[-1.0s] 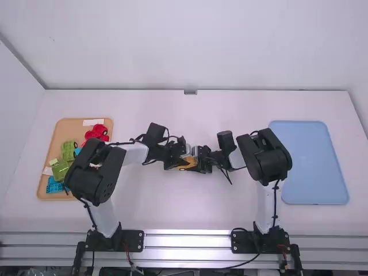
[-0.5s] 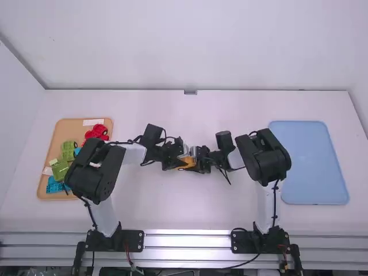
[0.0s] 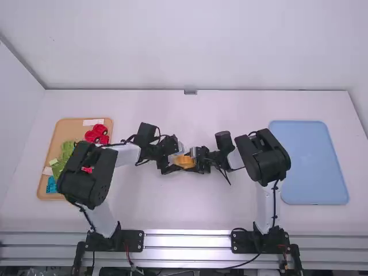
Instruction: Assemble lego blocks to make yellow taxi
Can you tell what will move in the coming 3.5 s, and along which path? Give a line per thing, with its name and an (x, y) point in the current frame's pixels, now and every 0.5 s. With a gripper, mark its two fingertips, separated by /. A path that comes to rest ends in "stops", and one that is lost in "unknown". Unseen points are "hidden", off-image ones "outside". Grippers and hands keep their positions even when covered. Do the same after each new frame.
yellow lego taxi: (185, 162) (217, 141) (274, 136) (300, 145) hidden hidden (299, 152) (299, 152)
robot's left gripper: (180, 148)/(183, 168) (147, 125)/(157, 145) (128, 120)/(145, 136) (126, 118)/(144, 131) (128, 116)/(149, 128) (127, 106)/(152, 119) (112, 127)/(131, 132) (115, 153)/(124, 153)
robot's right gripper: (185, 168)/(185, 156) (200, 154)/(203, 143) (276, 134)/(289, 130) (294, 145)/(311, 148) (290, 139)/(316, 142) (264, 121)/(292, 115) (256, 131)/(277, 129) (258, 153)/(268, 153)

